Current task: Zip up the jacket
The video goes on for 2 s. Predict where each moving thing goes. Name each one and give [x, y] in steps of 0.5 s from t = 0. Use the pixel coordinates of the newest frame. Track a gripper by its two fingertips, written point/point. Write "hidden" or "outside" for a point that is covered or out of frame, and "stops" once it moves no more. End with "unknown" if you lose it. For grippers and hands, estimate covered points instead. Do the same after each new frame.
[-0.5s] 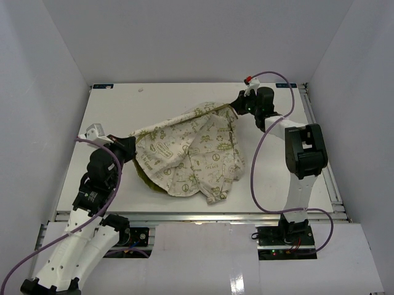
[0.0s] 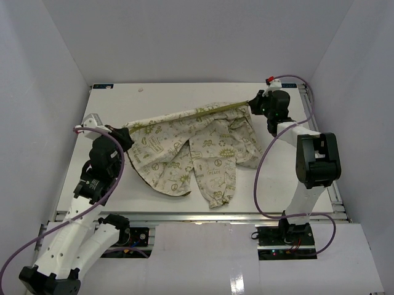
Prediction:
cream jacket with green print: [195, 149] [199, 146] [206, 149] stops
robot's left gripper: [124, 128]/[124, 128] [125, 120]/[125, 120] [124, 130]/[139, 119] [164, 137]/[180, 137] [176, 151]/[190, 158]
robot's right gripper: [251, 102]/[251, 102] [260, 100]/[260, 100] [260, 101]/[272, 103] [244, 105]/[264, 106] [239, 149]/[257, 146]

